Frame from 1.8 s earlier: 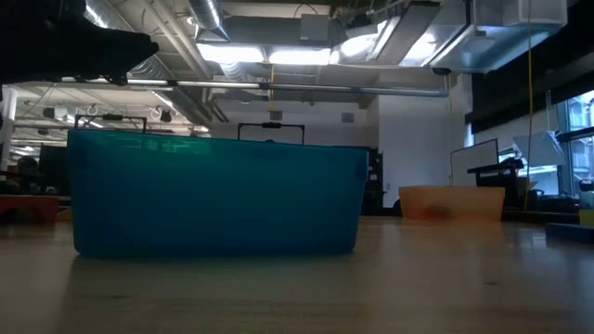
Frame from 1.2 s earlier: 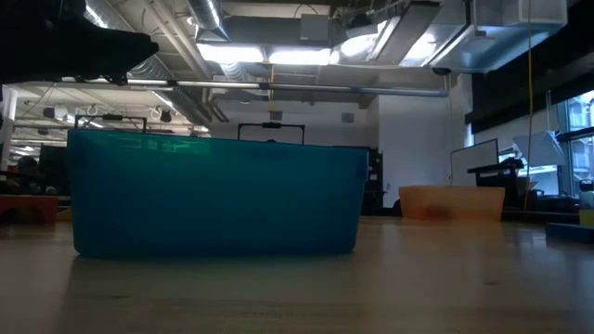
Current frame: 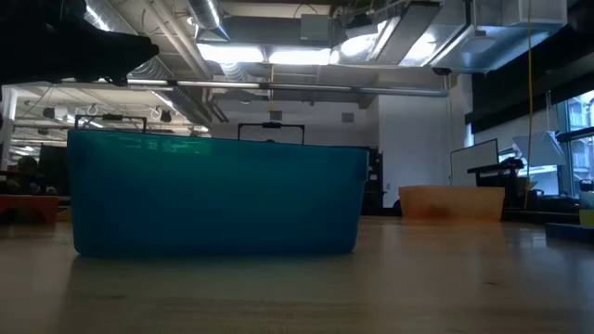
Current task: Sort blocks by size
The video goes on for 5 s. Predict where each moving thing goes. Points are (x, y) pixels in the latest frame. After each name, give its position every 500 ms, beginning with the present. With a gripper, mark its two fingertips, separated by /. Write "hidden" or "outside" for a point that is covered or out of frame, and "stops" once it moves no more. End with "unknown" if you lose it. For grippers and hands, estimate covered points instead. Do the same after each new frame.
yellow cylinder block: hidden (527, 124) (497, 139) (459, 157) (432, 179) (455, 213) (468, 213) stops
robot's left gripper: (156, 50)/(150, 45) (156, 50)/(150, 45) (156, 51)/(150, 47) (156, 52)/(150, 46) (156, 52)/(150, 47) (160, 74)/(155, 70) (179, 60)/(175, 54) (189, 41)/(179, 34) outside (70, 10)/outside outside
robot's right gripper: outside (558, 137)/(574, 145) (443, 140)/(453, 137) (424, 151)/(434, 147) (420, 183)/(433, 181) (396, 145)/(413, 147) (364, 108)/(378, 111) (362, 101)/(375, 113) (367, 50)/(373, 79) (349, 61)/(358, 90) (350, 63)/(358, 90)

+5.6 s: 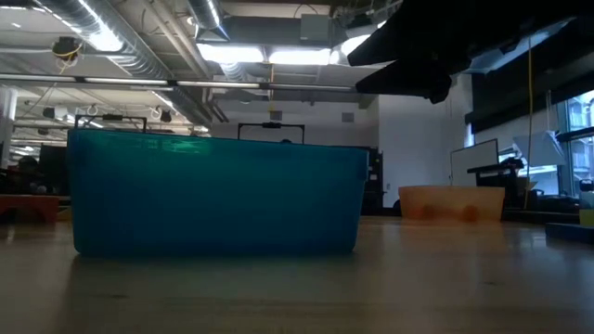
orange cylinder block: hidden hidden hidden hidden (114, 2) (176, 16) (238, 21) (272, 23) (276, 22) (301, 39) (361, 90)
robot's left gripper: outside outside outside outside outside (169, 13)/(157, 6) (230, 24)/(225, 15) (270, 22)/(267, 14) (271, 17)/(268, 9) (247, 31)/(243, 19) (191, 91)/(188, 82)
robot's right gripper: (350, 64)/(358, 90) (350, 64)/(358, 90) (350, 64)/(358, 90) (350, 63)/(358, 89) (348, 64)/(357, 89) (347, 67)/(358, 88) (311, 54)/(322, 70) (280, 16)/(288, 37) (280, 13)/(283, 23) (292, 36)/(299, 42) (370, 91)/(379, 89)

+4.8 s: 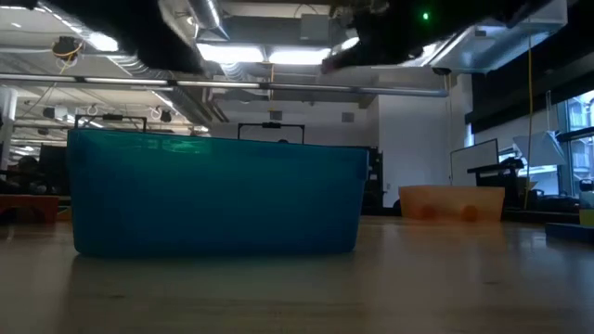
orange cylinder block: (336, 62) (397, 132) (429, 169) (436, 185) (443, 200) (448, 212) stops
robot's left gripper: (200, 74)/(197, 65) (189, 96)/(186, 89) (190, 96)/(187, 89) (190, 96)/(187, 88) (189, 97)/(185, 90) (183, 88)/(168, 80) (115, 64)/(56, 50) outside outside outside outside
robot's right gripper: (341, 68)/(350, 67) (401, 134)/(411, 131) (429, 173)/(441, 172) (433, 189)/(446, 187) (404, 152)/(424, 152) (359, 92)/(372, 102) (325, 84)/(336, 101) (319, 47)/(327, 76) stops

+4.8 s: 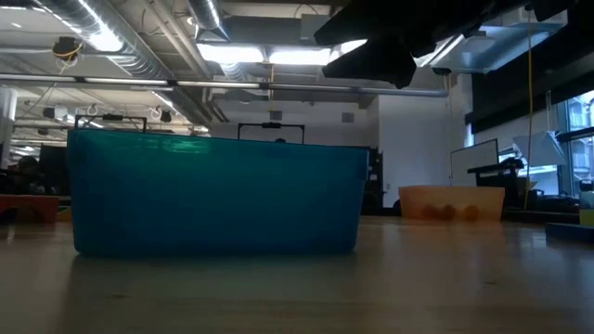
yellow cylinder block: hidden hidden (76, 22) (215, 18) (272, 13) (279, 11) (299, 23) (333, 42) (368, 61) (394, 108) (421, 155)
robot's left gripper: outside outside (107, 36)/(77, 29) (253, 32)/(245, 30) (284, 6)/(283, 0) (285, 13)/(285, 8) (285, 13)/(285, 8) (267, 28)/(267, 15) (230, 86)/(231, 79) stops
robot's right gripper: (317, 44)/(325, 75) (317, 45)/(325, 75) (316, 47)/(324, 71) (286, 14)/(295, 39) (273, 1)/(283, 25) outside/(278, 3) outside/(269, 1) outside/(287, 3) (356, 61)/(362, 59) (405, 131)/(413, 129) (426, 175)/(435, 174)

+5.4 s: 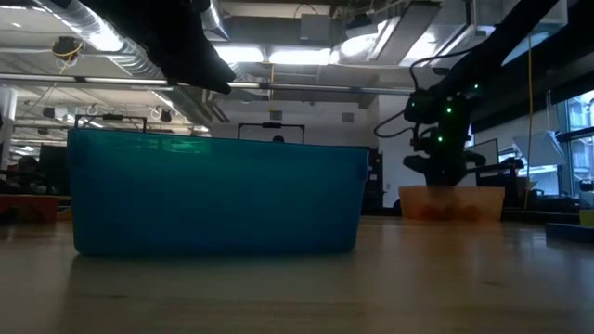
yellow cylinder block: (471, 213) (484, 214) stops
orange cylinder block: (448, 212) (462, 213) stops
yellow cylinder block: (443, 192) (443, 212) stops
robot's left gripper: (229, 89)/(233, 80) (229, 89)/(232, 79) (231, 76)/(225, 62) (188, 54)/(161, 33) outside outside outside outside outside outside outside
robot's right gripper: (432, 197)/(443, 196) (411, 170)/(427, 171) (360, 96)/(367, 106) (342, 72)/(341, 89) (316, 12)/(315, 49) outside/(311, 41) outside/(311, 13) stops

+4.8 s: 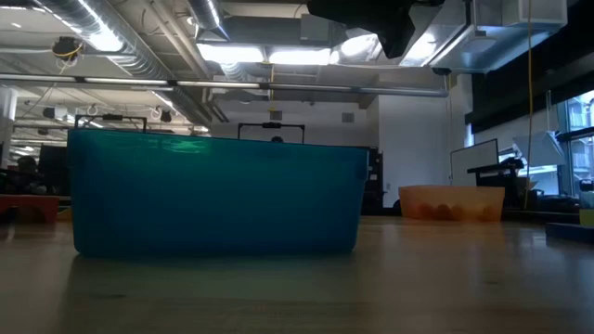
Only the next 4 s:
green cylinder block: hidden hidden (117, 54) (273, 9) (295, 7) (297, 8) (354, 49) (410, 133) (432, 163)
robot's left gripper: outside outside (155, 57)/(151, 39) outside outside outside (212, 57)/(208, 44) (194, 122)/(187, 113) (187, 130)/(179, 121)
robot's right gripper: outside/(311, 12) outside/(308, 2) outside/(306, 13) (301, 25)/(311, 54) (279, 0)/(291, 25) (280, 2)/(287, 14) (343, 62)/(351, 62) (404, 140)/(413, 138) (427, 168)/(438, 168)

